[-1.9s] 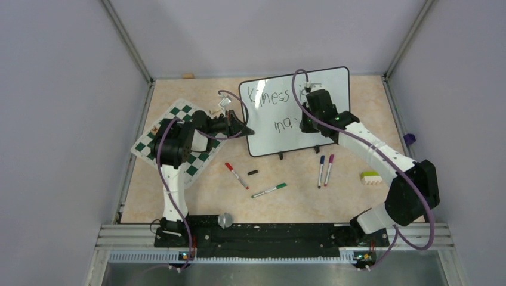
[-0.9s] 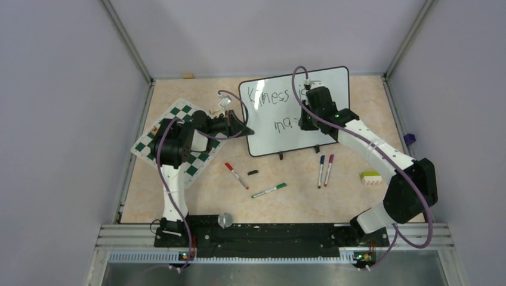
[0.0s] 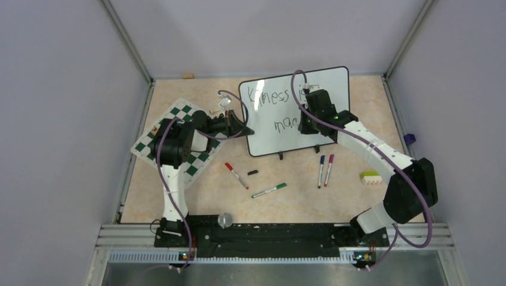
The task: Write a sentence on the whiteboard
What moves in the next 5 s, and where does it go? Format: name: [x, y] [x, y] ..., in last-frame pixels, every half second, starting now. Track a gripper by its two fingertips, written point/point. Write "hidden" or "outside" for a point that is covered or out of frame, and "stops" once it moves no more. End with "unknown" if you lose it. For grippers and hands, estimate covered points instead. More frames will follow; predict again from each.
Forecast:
black marker: [301, 127] [303, 125] [304, 125] [304, 130] [301, 130] [305, 125] [310, 120] [308, 118] stops
robot's right gripper: [301, 127]/[302, 127] [303, 124]/[304, 124] [303, 124]/[304, 124] [303, 131]/[305, 131] [300, 131]/[301, 130] [309, 120]/[311, 120] [310, 120]/[311, 120] [308, 117]/[309, 117] stops

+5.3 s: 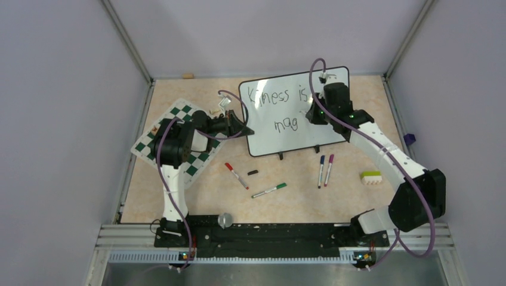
black marker: [308, 116] [309, 122] [308, 122] [307, 124] [309, 127] [310, 124] [313, 120] [312, 119] [312, 119] [311, 121] [312, 125]
robot's right gripper: [309, 115]/[310, 115] [309, 121]/[311, 121] [308, 122]/[309, 123] [307, 121]/[309, 121] [308, 128]/[310, 128] [310, 123]/[312, 123] [313, 118]/[315, 118] [313, 119]/[314, 119] [313, 119]/[314, 119] [310, 121]/[311, 121] [313, 127]/[314, 127]

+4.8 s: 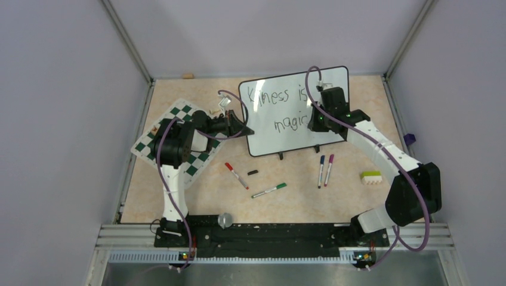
black marker: [311, 125] [315, 125] [320, 122] [320, 122] [320, 123] [320, 122] [321, 119] [320, 114] [317, 106] [316, 106] [318, 114]
robot's left gripper: [254, 131]/[254, 131] [254, 131]/[254, 131] [254, 131]/[254, 131] [254, 131]/[254, 131] [254, 131]/[254, 131] [254, 131]/[254, 132] [253, 128]/[253, 138] [237, 126]/[242, 135] [215, 118]/[228, 127] [211, 129]/[225, 138] [210, 142]/[226, 144]
robot's right gripper: [311, 126]/[312, 126] [315, 125]/[317, 125] [323, 121]/[324, 121] [321, 123]/[322, 123] [319, 124]/[320, 124] [322, 121]/[323, 121] [322, 119]/[323, 119] [321, 112]/[322, 112] [318, 104]/[319, 104] [316, 105]/[317, 105] [318, 115]/[319, 115]

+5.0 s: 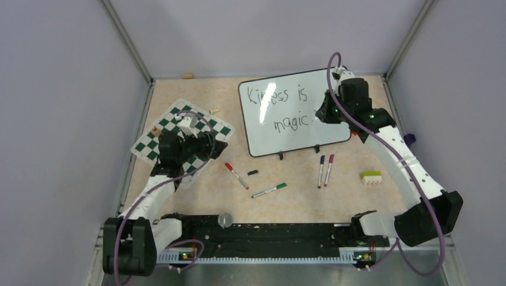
black marker: [318, 114] [319, 122] [315, 131] [319, 131] [323, 130] [325, 129] [324, 125] [322, 122] [295, 117] [268, 104] [256, 106]
black marker cap: [253, 172] [253, 172] [253, 172] [253, 172] [253, 172] [253, 172] [252, 173] hidden [238, 100] [234, 96] [231, 93]
robot's left gripper: [210, 140]/[226, 143] [220, 141]/[236, 147] [237, 159]/[249, 171] [243, 168]/[252, 179] [248, 164]/[255, 173] [250, 169]/[255, 176] [254, 174]/[254, 174] [262, 155]/[262, 155] [238, 101]/[238, 101] [231, 95]/[231, 95] [228, 92]/[228, 92]
robot's right gripper: [318, 114]/[319, 114] [319, 122]/[320, 122] [316, 130]/[317, 130] [319, 131]/[320, 131] [325, 131]/[327, 131] [328, 130]/[329, 130] [326, 125]/[327, 125] [323, 123]/[325, 123] [297, 120]/[298, 119] [270, 103]/[271, 103] [257, 107]/[258, 107]

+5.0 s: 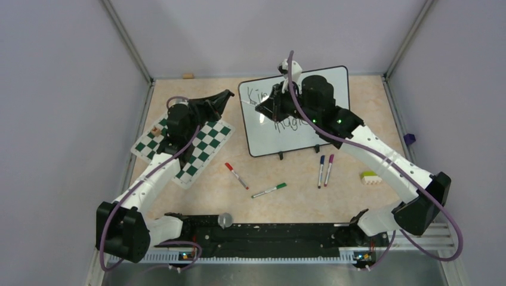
black marker: [255, 106] [250, 104] [249, 104] [248, 103] [248, 103] [248, 103] [248, 104] [247, 103] [245, 102] [246, 100] [246, 105]
robot's right gripper: [257, 107]/[258, 106] [251, 106]/[252, 105] [251, 106]/[252, 105] [250, 105]/[251, 104] [250, 105]/[251, 104] [250, 105]/[251, 104] [250, 105]/[251, 104] [249, 106]/[250, 105] [247, 103]/[248, 103] [244, 99]/[245, 99] [241, 106]/[242, 105]

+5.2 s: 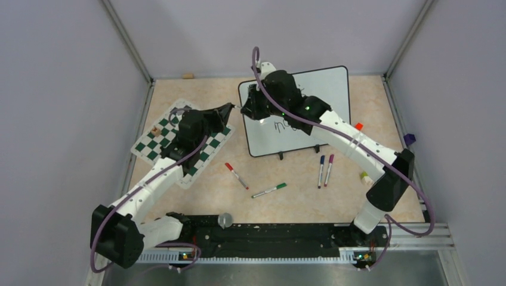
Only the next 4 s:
black marker: [246, 109] [251, 135] [270, 164] [281, 170] [293, 177] stops
black marker cap: [232, 106] [238, 132] [258, 163] [270, 165] [284, 166] stops
robot's left gripper: [231, 106]/[231, 106] [246, 137]/[244, 118] [221, 147]/[229, 129] [208, 147]/[225, 138] [205, 147]/[224, 145] [181, 147]/[201, 141] [172, 150]/[192, 145] [175, 140]/[194, 137] [176, 137]/[197, 135]
robot's right gripper: [242, 111]/[243, 110] [249, 135]/[251, 135] [269, 166]/[270, 166] [271, 166]/[285, 166] [301, 145]/[321, 148] [346, 135]/[367, 144] [351, 143]/[371, 149] [345, 138]/[364, 143] [340, 133]/[363, 136]

